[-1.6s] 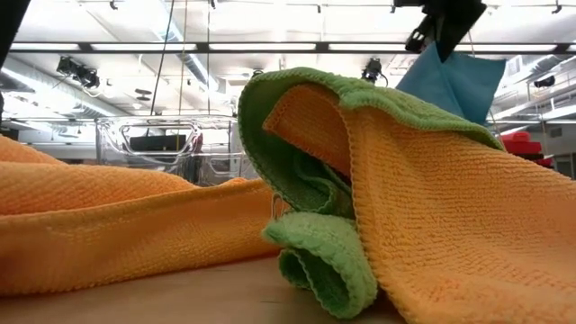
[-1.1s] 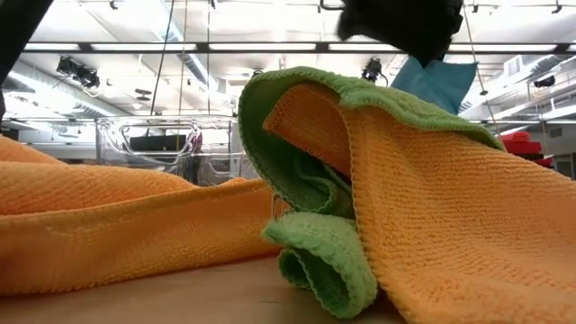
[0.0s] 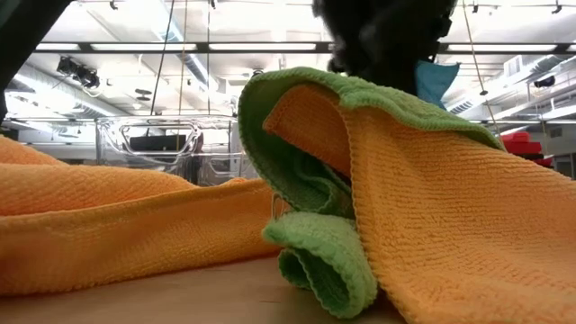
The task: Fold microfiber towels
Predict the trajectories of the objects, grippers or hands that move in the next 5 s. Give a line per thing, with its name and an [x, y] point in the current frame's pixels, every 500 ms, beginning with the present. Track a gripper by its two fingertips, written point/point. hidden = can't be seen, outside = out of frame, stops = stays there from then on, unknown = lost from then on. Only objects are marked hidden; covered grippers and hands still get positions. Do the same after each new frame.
blue microfiber towel: [423, 104] [424, 104] [425, 104] [426, 104] [426, 103] [426, 95] [421, 99] [437, 134] [459, 144] [481, 146] [504, 148]
robot's left gripper: [406, 123]/[423, 123] [395, 150]/[420, 159] [395, 157]/[414, 165] [400, 174]/[412, 179] [406, 175]/[408, 175] [393, 89]/[395, 88] [329, 93]/[330, 93] [325, 103]/[326, 103] [317, 135]/[317, 135] [318, 124]/[317, 123] [320, 122]/[320, 121]
robot's right gripper: [404, 70]/[404, 71] [405, 69]/[405, 70] [406, 66]/[406, 67] [407, 66]/[407, 67] [407, 66]/[407, 67] [416, 58]/[415, 59] [420, 69]/[419, 70] [430, 114]/[429, 114] [436, 125]/[434, 125] [467, 105]/[465, 105] [498, 127]/[495, 128]

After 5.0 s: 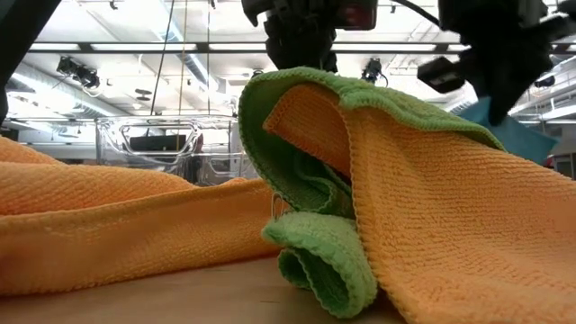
blue microfiber towel: [504, 148] hidden hidden hidden hidden hidden hidden hidden hidden hidden [475, 151]
robot's left gripper: [320, 122]/[320, 121] [323, 121]/[323, 120] [326, 119]/[326, 118] [323, 123]/[321, 117] [314, 122]/[315, 113] [320, 126]/[329, 107] [308, 107]/[314, 89] [304, 109]/[309, 94] [305, 111]/[310, 98] [335, 111]/[344, 95] [381, 130]/[395, 110]
robot's right gripper: [498, 127]/[495, 128] [527, 135]/[524, 136] outside/[551, 146] outside/[539, 141] [509, 117]/[483, 127] [458, 139]/[442, 150] [464, 175]/[445, 185] [493, 203]/[472, 210] [479, 202]/[469, 205] [474, 168]/[474, 168] [487, 125]/[486, 126]

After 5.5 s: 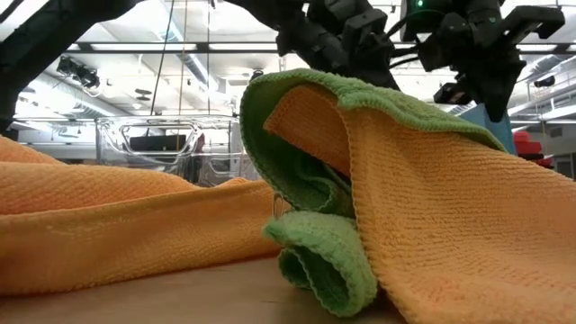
robot's left gripper: [395, 126]/[405, 102] [390, 160]/[398, 138] [342, 186]/[349, 165] [311, 191]/[313, 177] [310, 190]/[310, 189] [313, 162]/[313, 160] [302, 169]/[302, 169] [309, 172]/[310, 172] [301, 153]/[304, 149] [309, 148]/[310, 140] [302, 181]/[305, 185]
robot's right gripper: [497, 119]/[496, 120] [493, 118]/[493, 118] [491, 117]/[490, 118] [488, 117]/[488, 118] [488, 117]/[488, 118] [475, 127]/[474, 127] [457, 145]/[456, 145] [434, 158]/[431, 158] [459, 149]/[450, 154] [443, 133]/[436, 137] [436, 122]/[431, 126]

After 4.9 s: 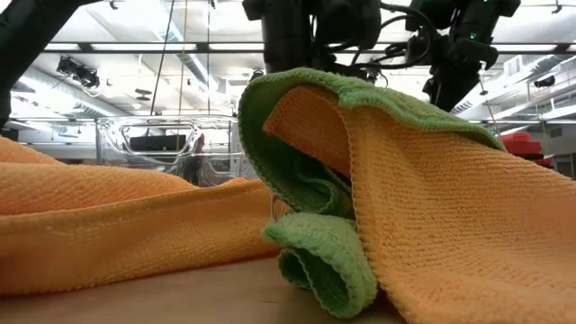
robot's left gripper: [301, 180]/[303, 181] [295, 172]/[299, 174] [305, 170]/[310, 171] [304, 181]/[308, 186] [302, 189]/[305, 192] [303, 188]/[303, 188] [314, 167]/[315, 167] [309, 167]/[309, 167] [303, 146]/[304, 145] [290, 143]/[291, 142] [298, 150]/[298, 150]

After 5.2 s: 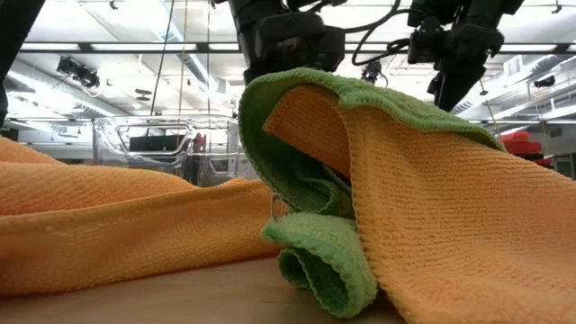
robot's left gripper: [301, 150]/[303, 148] [324, 144]/[329, 140] [324, 144]/[328, 141] stops
robot's right gripper: [441, 115]/[436, 123] [484, 152]/[472, 157] [492, 167]/[492, 177] [471, 183]/[483, 194] [471, 188]/[482, 200] [472, 190]/[483, 203] [471, 179]/[481, 195] [478, 190]/[487, 205] [478, 206]/[482, 211] [488, 191]/[490, 195] [480, 159]/[482, 164]

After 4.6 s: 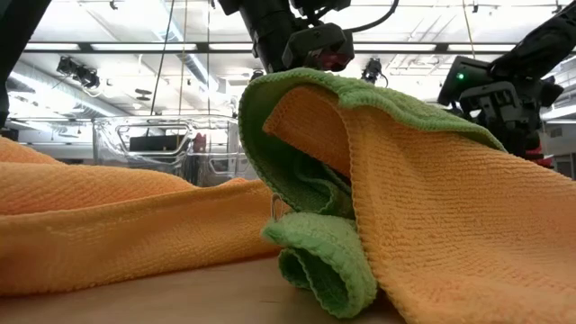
robot's left gripper: [325, 146]/[326, 145] [325, 145]/[326, 145] [325, 145]/[326, 145] [325, 145]/[326, 145] [325, 145]/[326, 145] [350, 122]/[356, 117] [342, 129]/[352, 121] [336, 132]/[344, 126] [309, 143]/[315, 139] [315, 138]/[321, 133] [315, 142]/[319, 136]
robot's right gripper: [489, 188]/[491, 193] [484, 160]/[487, 164] [529, 167]/[532, 171] [516, 177]/[517, 184] [506, 177]/[499, 186] [457, 125]/[447, 131] [482, 171]/[456, 171] [478, 213]/[454, 203] [468, 224]/[448, 211] [503, 174]/[486, 179] [447, 163]/[451, 171]

